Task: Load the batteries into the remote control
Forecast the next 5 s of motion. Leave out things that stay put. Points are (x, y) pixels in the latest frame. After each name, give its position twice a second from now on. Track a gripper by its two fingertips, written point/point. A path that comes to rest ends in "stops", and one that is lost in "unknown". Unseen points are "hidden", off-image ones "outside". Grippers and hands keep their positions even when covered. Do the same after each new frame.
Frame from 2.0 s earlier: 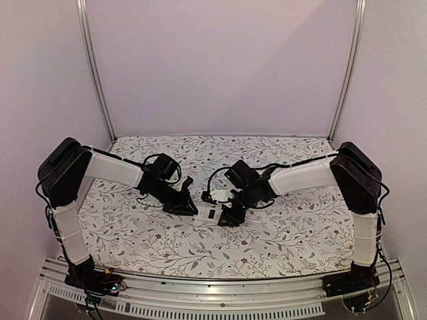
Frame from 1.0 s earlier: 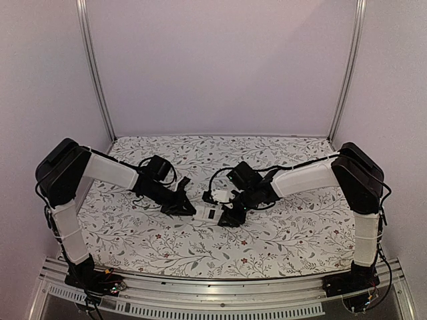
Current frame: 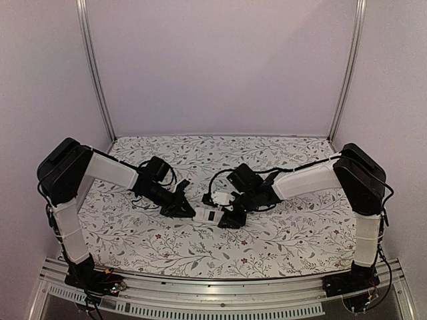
white remote control: (213, 217) (213, 220) (213, 223) (212, 224) (211, 227) stops
white battery cover: (199, 214) (198, 217) (197, 219) (197, 221) (196, 223) (194, 231) (192, 244) (192, 245) (192, 245) hidden hidden
robot's left gripper: (193, 217)/(194, 216) (192, 220)/(193, 220) (191, 222)/(192, 222) (191, 223)/(192, 222) (190, 226)/(191, 225) (188, 225)/(189, 224) (185, 227)/(189, 224) (168, 200)/(186, 207) (166, 207)/(186, 216) (180, 237)/(198, 250) (187, 241)/(198, 249)
robot's right gripper: (221, 227)/(224, 214) (221, 230)/(224, 217) (221, 233)/(223, 219) (221, 234)/(223, 220) (220, 236)/(222, 223) (220, 238)/(222, 224) (221, 239)/(223, 226) (224, 241)/(231, 217) (241, 212)/(257, 189) (257, 203)/(278, 186) (260, 206)/(280, 192)

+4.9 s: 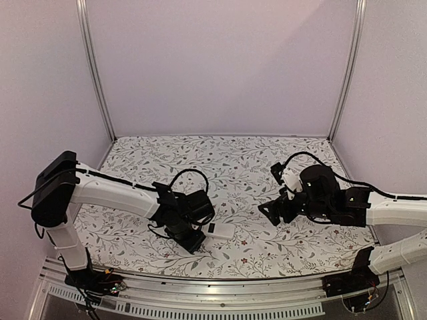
white battery cover: hidden hidden hidden hidden hidden (213, 175) (208, 193) (205, 205) (203, 214) (199, 221) (196, 221)
robot's left gripper: (186, 240)/(199, 250) (194, 231)/(205, 236) (199, 186)/(207, 180) (200, 180)/(205, 170) (200, 180)/(205, 169) (183, 177)/(196, 162) (190, 188)/(195, 193) (190, 192)/(195, 216) (195, 199)/(192, 232) (203, 207)/(198, 230) (202, 208)/(199, 225)
robot's right gripper: (259, 206)/(280, 191) (256, 210)/(273, 196) (225, 191)/(239, 181) (201, 185)/(212, 177) (201, 180)/(204, 177) (210, 182)/(210, 181) (211, 198)/(211, 198) (209, 207)/(210, 207) (206, 217)/(206, 217) (203, 219)/(203, 219) (203, 216)/(204, 217)

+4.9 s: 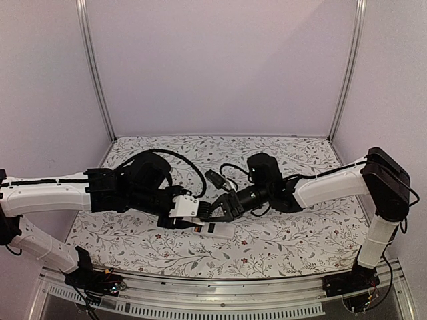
white remote control: (213, 229) (213, 230) (212, 230) (211, 231) (211, 231) (220, 221) (223, 212) stops
white battery cover: (197, 221) (191, 223) (187, 224) (197, 230) hidden hidden hidden hidden (215, 216) stops
robot's left gripper: (203, 209)/(199, 226) (188, 211)/(186, 227) (188, 217)/(187, 231) (194, 222)/(199, 235) (183, 246)/(191, 256) (200, 236)/(209, 245) (197, 219)/(205, 227) (202, 218)/(209, 226) (209, 214)/(216, 222) (209, 213)/(216, 222) (207, 210)/(214, 219)
robot's right gripper: (203, 218)/(203, 218) (213, 222)/(218, 226) (212, 235)/(219, 239) (221, 227)/(229, 231) (228, 223)/(235, 227) (234, 219)/(240, 223) (233, 216)/(239, 220) (228, 205)/(233, 208) (226, 207)/(228, 208) (221, 209)/(223, 210) (220, 208)/(221, 209)

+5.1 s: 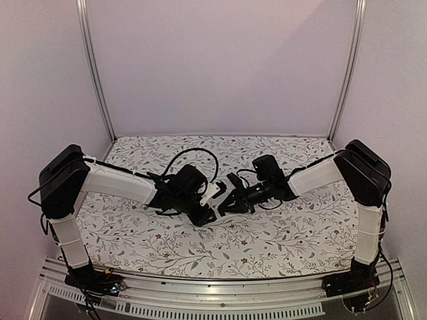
robot's left gripper: (207, 210)/(214, 219) (209, 203)/(215, 212) (211, 206)/(216, 216) (211, 209)/(216, 219) (209, 207)/(216, 222) (189, 185)/(207, 200) (186, 215)/(200, 216) (195, 216)/(205, 215) (199, 216)/(206, 215) stops
robot's right gripper: (220, 208)/(221, 209) (220, 208)/(221, 209) (221, 206)/(223, 208) (222, 207)/(223, 208) (222, 207)/(223, 208) (220, 206)/(222, 207) (219, 209)/(222, 210) (218, 211)/(221, 212) (217, 213)/(219, 214) (214, 215)/(217, 216) (212, 214)/(215, 215)

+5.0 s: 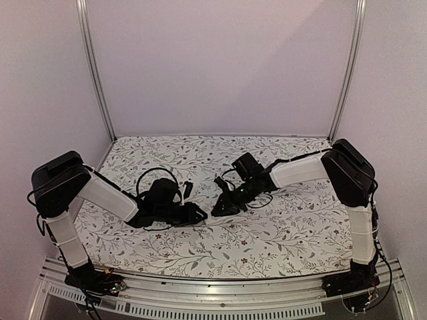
white remote control: (222, 214) (222, 214) (222, 214) (222, 214) (222, 214) (222, 217) (222, 218) (222, 219) (222, 221) stops
robot's left gripper: (201, 217)/(207, 216) (200, 217)/(206, 216) (201, 219)/(210, 218) (192, 214)/(205, 210) (180, 207)/(191, 202) (178, 208)/(189, 203) (176, 206)/(186, 201) (175, 210)/(184, 205) (176, 212)/(185, 207) (182, 219)/(192, 215) (187, 220)/(194, 216)
robot's right gripper: (212, 214)/(215, 215) (213, 213)/(216, 214) (219, 205)/(223, 206) (221, 205)/(232, 196) (221, 213)/(223, 191) (220, 227)/(218, 205) (220, 226)/(217, 207) (219, 225)/(217, 212) (220, 232)/(220, 218) (217, 240)/(217, 217) (209, 234)/(211, 215)

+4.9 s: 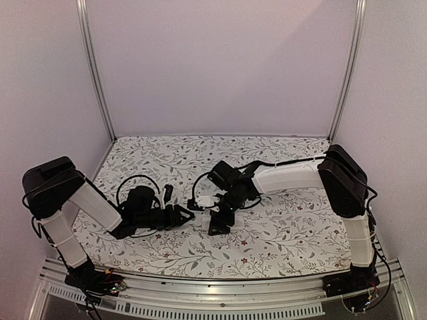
robot's left gripper: (187, 219)/(194, 216) (187, 220)/(194, 217) (193, 222)/(200, 219) (200, 221)/(205, 219) (203, 223)/(206, 222) (204, 222)/(207, 221) (205, 221)/(208, 219) (206, 220)/(209, 219) stops
robot's right gripper: (210, 235)/(211, 215) (209, 230)/(211, 216) (208, 229)/(210, 216) (208, 229)/(210, 216) (208, 229)/(210, 217) (208, 230)/(210, 216) (211, 229)/(212, 213) (214, 228)/(216, 213) (215, 229)/(217, 213) (220, 230)/(222, 211) (222, 230)/(225, 211)

